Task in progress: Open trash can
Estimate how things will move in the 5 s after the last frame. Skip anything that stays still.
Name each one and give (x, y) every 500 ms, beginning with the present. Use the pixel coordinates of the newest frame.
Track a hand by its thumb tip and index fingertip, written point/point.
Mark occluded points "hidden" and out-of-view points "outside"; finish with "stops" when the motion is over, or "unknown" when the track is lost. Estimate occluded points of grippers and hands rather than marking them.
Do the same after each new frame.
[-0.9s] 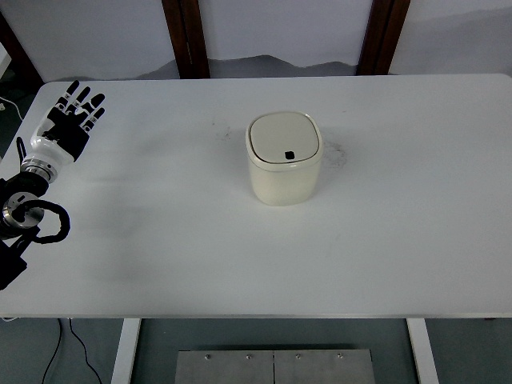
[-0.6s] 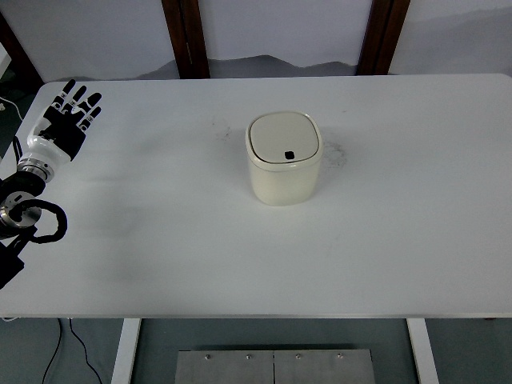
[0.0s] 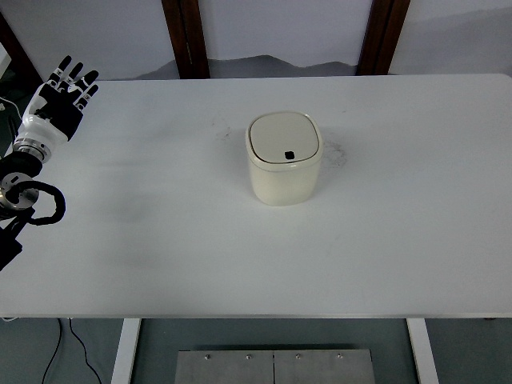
small cream trash can with hinged lid: (284, 158) (284, 158) (284, 158) (284, 158) (284, 158) (284, 158) (285, 158) (286, 158) (282, 155) (282, 142) (282, 142)
black and white robot hand: (96, 73)/(70, 57) (86, 60)/(58, 45) (149, 15)/(134, 8) (239, 62)/(240, 6) (269, 136)/(300, 70) (270, 174)/(314, 114) (270, 195)/(318, 138) (271, 196)/(318, 140) (262, 163)/(303, 104) (236, 87)/(249, 27) (180, 56)/(167, 14)

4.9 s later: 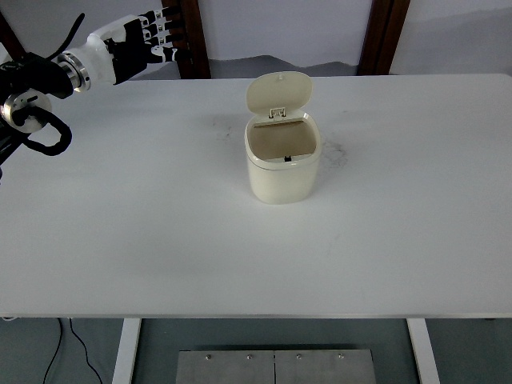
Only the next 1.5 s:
black and white robot hand: (190, 54)/(179, 9) (128, 63)/(112, 37) (81, 79)/(61, 66) (62, 98)/(42, 89)

